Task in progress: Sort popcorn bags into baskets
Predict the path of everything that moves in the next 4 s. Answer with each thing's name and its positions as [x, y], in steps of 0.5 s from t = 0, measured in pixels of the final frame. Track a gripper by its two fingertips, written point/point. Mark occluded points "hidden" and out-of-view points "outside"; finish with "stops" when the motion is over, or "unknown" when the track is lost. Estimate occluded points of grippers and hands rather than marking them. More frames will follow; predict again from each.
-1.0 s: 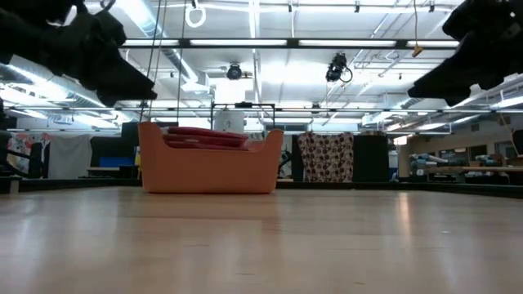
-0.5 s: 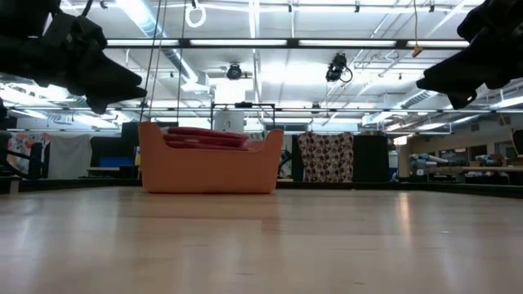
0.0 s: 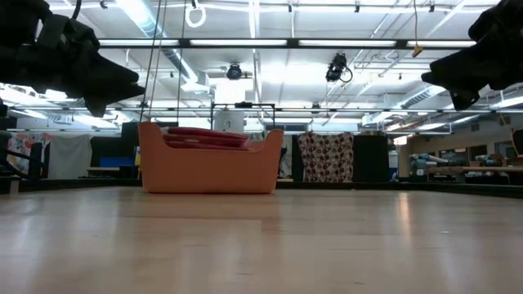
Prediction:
robot's left gripper: [145, 92]/[142, 80] [144, 89]/[139, 79] [143, 78]/[137, 67] [145, 110]/[141, 105] [152, 91]/[149, 88] stops
robot's right gripper: [429, 70]/[422, 80] [426, 67]/[419, 76] [428, 45]/[420, 55] [422, 62]/[415, 69] [416, 62]/[412, 71] stops

